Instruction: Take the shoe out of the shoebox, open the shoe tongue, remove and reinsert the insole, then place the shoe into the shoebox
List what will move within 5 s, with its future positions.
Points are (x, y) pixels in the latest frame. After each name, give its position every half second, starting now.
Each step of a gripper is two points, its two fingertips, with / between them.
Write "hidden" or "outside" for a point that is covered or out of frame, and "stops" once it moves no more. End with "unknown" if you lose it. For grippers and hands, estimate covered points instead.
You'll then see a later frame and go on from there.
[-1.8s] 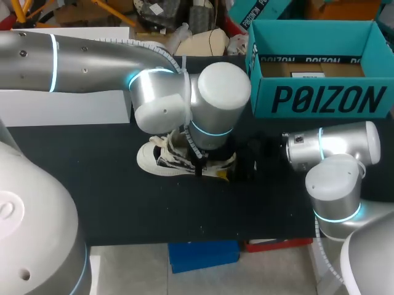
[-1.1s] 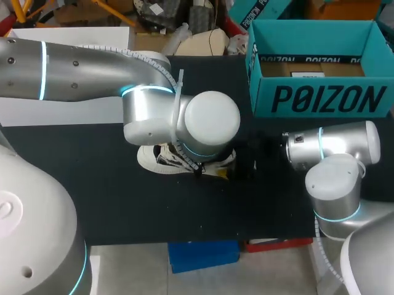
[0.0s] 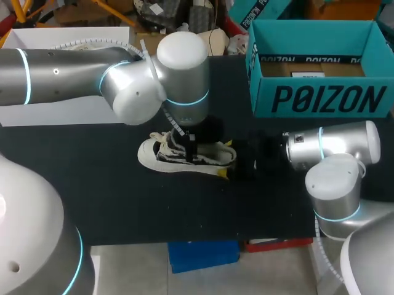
blue and white insole: (190, 157) (191, 157) (193, 154) (193, 153) (193, 156) (193, 157) (194, 157) (195, 157) (199, 150) (204, 135) (210, 121)
robot's left gripper: (194, 159)/(194, 160) (199, 160)/(199, 161) (197, 150)/(197, 151) (196, 153)/(196, 154) (198, 153)/(196, 162) (205, 144)/(199, 171) (213, 146)/(211, 162) (219, 148)/(218, 157) (221, 153)/(221, 156) (237, 130)/(237, 133) (226, 99)/(226, 102)

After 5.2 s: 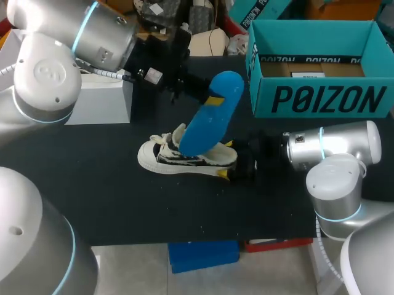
blue and white insole: (212, 115) (216, 112) (217, 106) (213, 103) (209, 102) stops
robot's left gripper: (223, 99)/(223, 102) (224, 91)/(223, 92) (217, 74)/(216, 76) (206, 71)/(206, 72) stops
robot's right gripper: (217, 172)/(221, 152) (217, 172)/(221, 152) (217, 172)/(221, 152) (217, 172)/(221, 152) (226, 174)/(232, 151) (233, 175)/(237, 150) (230, 168)/(233, 144) (224, 169)/(226, 144) (223, 170)/(225, 145) (221, 169)/(225, 144) (222, 162)/(226, 137)

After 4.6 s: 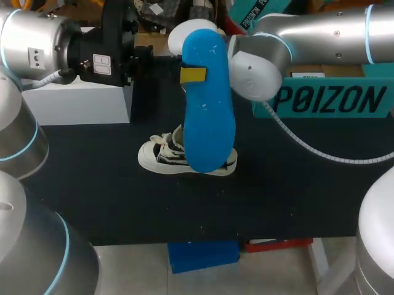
robot's right gripper: (222, 169)/(226, 144) (223, 162)/(227, 137) (227, 163)/(230, 137) (230, 168)/(234, 143) (233, 171)/(236, 146) (236, 167)/(240, 143) (220, 158)/(222, 133) (205, 155)/(206, 130) (196, 152)/(198, 131) (195, 147)/(195, 141) (195, 144)/(195, 144)

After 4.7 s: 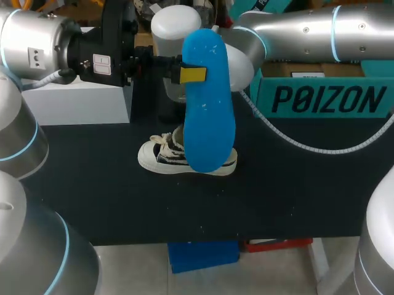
black and white canvas sneaker: (187, 154) (191, 150) (199, 138) (203, 131) (200, 134) (199, 140) (202, 144) stops
robot's right gripper: (195, 144)/(195, 144) (195, 144)/(195, 144) (206, 123)/(206, 122) (212, 123)/(213, 123) (210, 128)/(210, 128) (208, 134)/(208, 134) (198, 134)/(213, 136) (194, 124)/(221, 131) (198, 120)/(223, 130) (209, 112)/(228, 127) (216, 103)/(226, 121)

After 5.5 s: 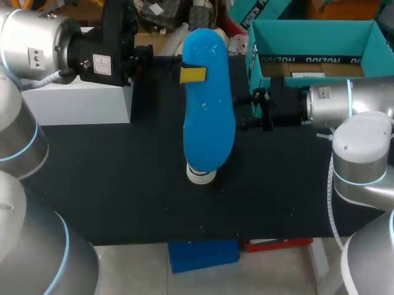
blue and white insole: (209, 102) (208, 115) (211, 124) (211, 139) (202, 150) (203, 148) (195, 156) (185, 166) (178, 167) (173, 160) (166, 148)
robot's left gripper: (205, 71)/(205, 72) (207, 104)/(207, 107) (206, 112)/(206, 115) (213, 136)/(213, 140) (211, 160)/(210, 164) (215, 163)/(214, 166) (213, 179)/(212, 181) (202, 184)/(201, 187) (183, 192)/(183, 195) (184, 177)/(185, 179) (175, 156)/(176, 159)

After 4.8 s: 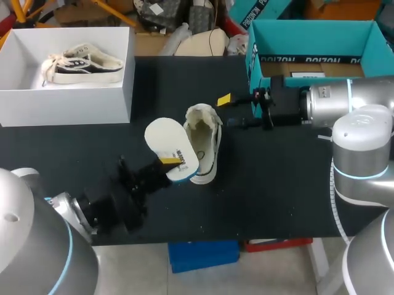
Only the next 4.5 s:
blue and white insole: (172, 149) (157, 147) (152, 143) (160, 118) (167, 92) (175, 66) (164, 67) (153, 68) (146, 69) (146, 69)
robot's left gripper: (180, 163)/(181, 165) (167, 152)/(168, 156) (163, 149)/(164, 152) (166, 104)/(168, 107) (174, 78)/(175, 81) (176, 64)/(178, 68) (166, 44)/(168, 47) (152, 42)/(154, 43) (149, 41)/(152, 42) (146, 42)/(149, 43)

